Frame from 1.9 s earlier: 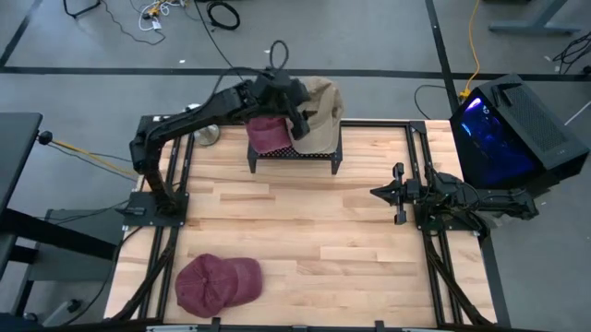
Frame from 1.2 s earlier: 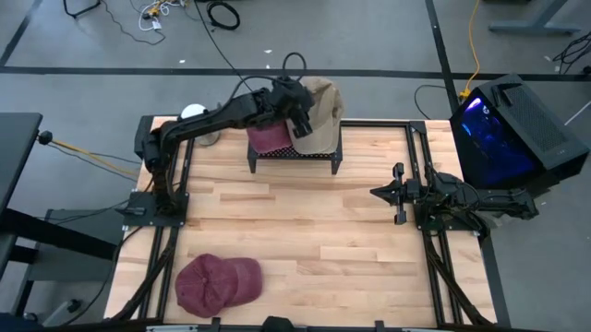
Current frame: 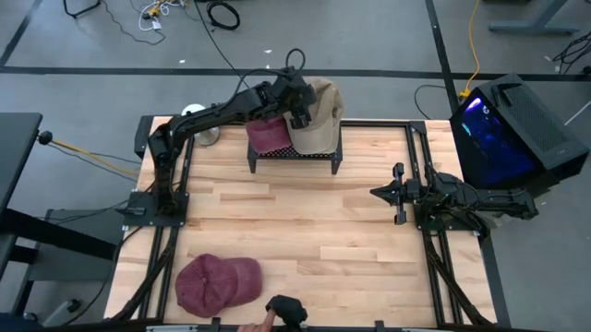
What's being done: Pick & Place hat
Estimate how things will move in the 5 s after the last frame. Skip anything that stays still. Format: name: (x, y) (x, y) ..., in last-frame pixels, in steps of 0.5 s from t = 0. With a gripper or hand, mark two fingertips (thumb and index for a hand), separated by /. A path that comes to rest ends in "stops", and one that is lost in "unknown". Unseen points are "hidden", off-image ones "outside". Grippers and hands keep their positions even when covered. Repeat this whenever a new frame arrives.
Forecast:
human hand: (272, 330)/(272, 310) (272, 330)/(273, 314) (274, 330)/(275, 320) outside outside outside (282, 330)/(284, 315) outside outside outside outside
robot's left gripper: (305, 88)/(308, 99) (304, 94)/(305, 96) (308, 93)/(308, 93) (312, 86)/(312, 86) (312, 78)/(312, 78) (314, 81)/(315, 82) (317, 77)/(317, 78) (315, 73)/(318, 83) (302, 89)/(307, 101) (293, 147)/(295, 159) (278, 204)/(278, 217)

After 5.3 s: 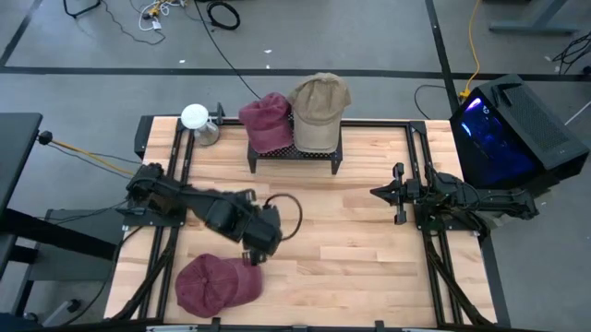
maroon baseball cap: (217, 284) (217, 284) (217, 284) (217, 284) (217, 284) (218, 281) (222, 273) (225, 265) (229, 249) (239, 219) (247, 187)
robot's left gripper: (258, 223)/(260, 236) (242, 256)/(243, 270) (225, 274)/(225, 295) (221, 271)/(220, 291) (222, 273)/(221, 293) (222, 277)/(222, 285) (221, 282)/(221, 282) (222, 271)/(222, 271) (222, 247)/(222, 247) (236, 215)/(236, 215) (244, 177)/(244, 177)

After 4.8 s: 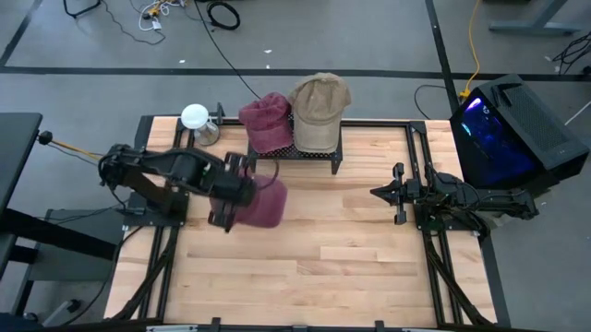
maroon baseball cap: (247, 200) (247, 172) (254, 148) (260, 127) (263, 124) (267, 121) (269, 118) stops
robot's left gripper: (242, 195)/(242, 195) (244, 158)/(244, 158) (246, 127)/(246, 127) (254, 109)/(254, 109) (262, 98)/(262, 98) (270, 105)/(270, 105) (270, 104)/(270, 104) (264, 98)/(264, 98) (261, 94)/(261, 94) (260, 92)/(260, 92) (262, 100)/(262, 100)

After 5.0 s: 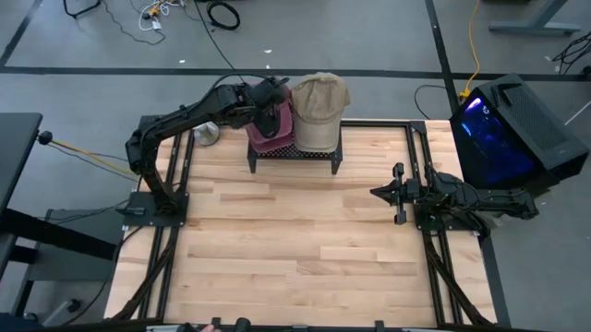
robot's left gripper: (262, 101)/(262, 101) (264, 107)/(264, 107) (269, 108)/(267, 110) (271, 106)/(265, 112) (272, 105)/(265, 112) (273, 99)/(268, 108) (278, 136)/(277, 141) (282, 184)/(282, 184) (279, 199)/(279, 199) (261, 205)/(261, 206) (248, 207)/(248, 207)

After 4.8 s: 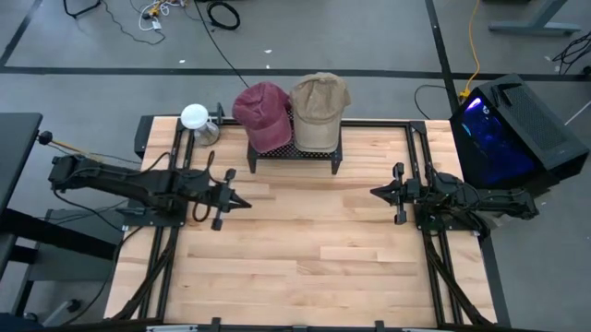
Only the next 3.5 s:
robot's left gripper: (252, 207)/(252, 207) (242, 208)/(242, 208) (235, 211)/(235, 211) (230, 206)/(230, 206) stops

